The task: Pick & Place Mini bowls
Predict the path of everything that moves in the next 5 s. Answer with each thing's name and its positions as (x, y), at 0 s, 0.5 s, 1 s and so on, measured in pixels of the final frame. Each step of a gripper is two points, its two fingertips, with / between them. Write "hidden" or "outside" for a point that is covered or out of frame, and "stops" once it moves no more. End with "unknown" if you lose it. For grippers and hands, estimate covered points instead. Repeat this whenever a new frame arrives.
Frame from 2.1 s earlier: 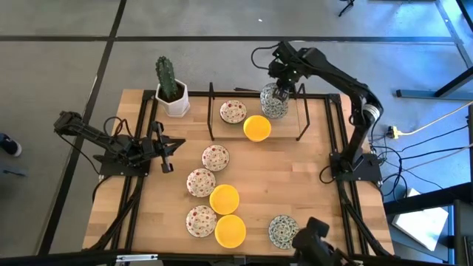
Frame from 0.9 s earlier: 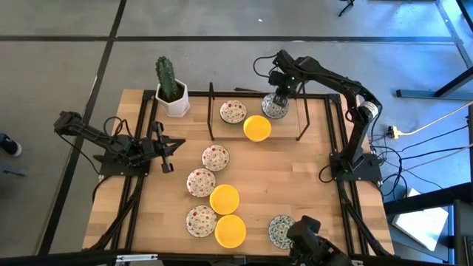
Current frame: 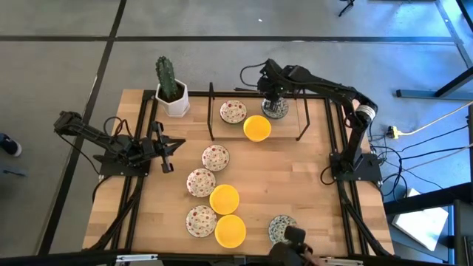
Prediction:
robot's right gripper: (268, 95)/(269, 92) (262, 104)/(262, 103) (265, 100)/(266, 99) (265, 102)/(265, 102) (263, 107)/(263, 106) (264, 107)/(264, 107) (264, 107)/(264, 106) (258, 109)/(258, 109) (285, 128)/(285, 128) (324, 131)/(324, 131) (317, 142)/(317, 142)

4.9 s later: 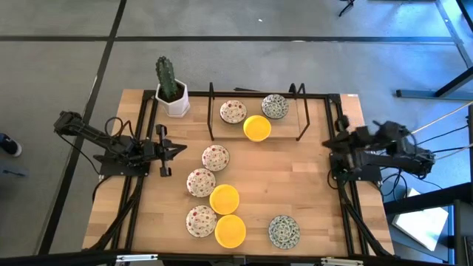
robot's left gripper: (187, 146)/(187, 147) (187, 147)/(187, 147) (189, 144)/(189, 144) (194, 149)/(194, 149) (196, 151)/(197, 158) (194, 168)/(194, 178) (194, 195)/(191, 205) (197, 173)/(196, 182) (195, 168)/(194, 177) (198, 166)/(198, 174) (197, 165)/(197, 172)
robot's right gripper: (324, 143)/(324, 142) (308, 146)/(308, 146) (300, 145)/(300, 145) (301, 152)/(301, 152) stops

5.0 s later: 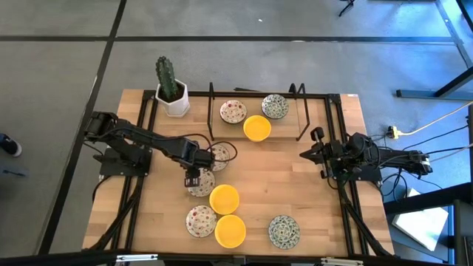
red floral mini bowl: (201, 183) (201, 183) (200, 183) (209, 163) (217, 143) (225, 123) (229, 119) (232, 116) stops
robot's left gripper: (197, 165)/(197, 172) (198, 165)/(198, 173) (198, 167)/(198, 174) (195, 169)/(195, 170) (195, 158)/(195, 158) (220, 106)/(220, 106) (240, 90)/(240, 90) (236, 96)/(236, 96) (233, 100)/(233, 100) (231, 97)/(231, 97) (230, 101)/(230, 102)

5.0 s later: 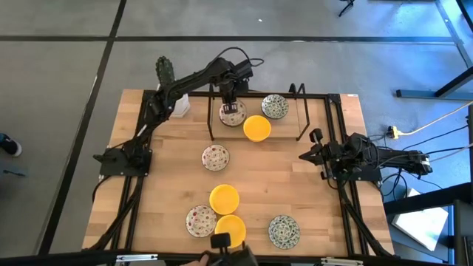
robot's left gripper: (230, 101)/(230, 102) (232, 98)/(232, 104) (233, 94)/(233, 96) (232, 99)/(232, 99) (235, 99)/(235, 99) (238, 114)/(238, 114) (229, 117)/(229, 117) (231, 120)/(231, 120) (235, 115)/(235, 115) (248, 110)/(248, 110) (250, 111)/(250, 111)

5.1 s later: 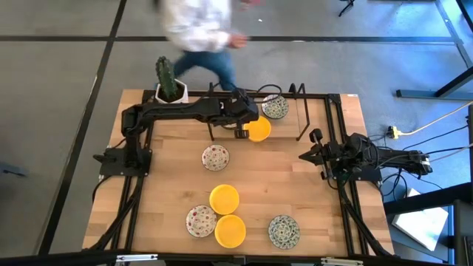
robot's left gripper: (250, 112)/(250, 112) (225, 117)/(225, 117) (200, 149)/(199, 149) (189, 153)/(189, 153) (188, 144)/(188, 144) (185, 147)/(185, 148) (182, 153)/(180, 161) (182, 153)/(177, 167) (182, 158)/(182, 159) (183, 155)/(183, 155) (182, 152)/(182, 153)
robot's right gripper: (299, 158)/(299, 157) (299, 158)/(299, 157) (299, 158)/(299, 157) (301, 155)/(300, 154) (301, 148)/(301, 148) (300, 149)/(300, 146) (300, 154)/(299, 141) (300, 155)/(299, 142) (299, 150)/(299, 146) (299, 149)/(299, 148) (301, 151)/(301, 150)

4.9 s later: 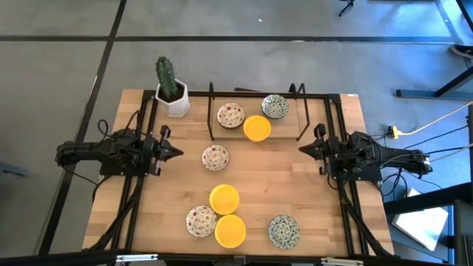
robot's left gripper: (183, 153)/(183, 153) (182, 151)/(182, 152) (182, 152)/(182, 153) (184, 148)/(183, 149) (184, 147)/(184, 149) (184, 138)/(184, 149) (185, 142)/(185, 148) stops
robot's right gripper: (299, 151)/(299, 150) (301, 155)/(301, 153) (302, 159)/(301, 157) (302, 159)/(301, 157) (301, 160)/(301, 159) (301, 162)/(299, 156) (299, 156)/(298, 152) stops

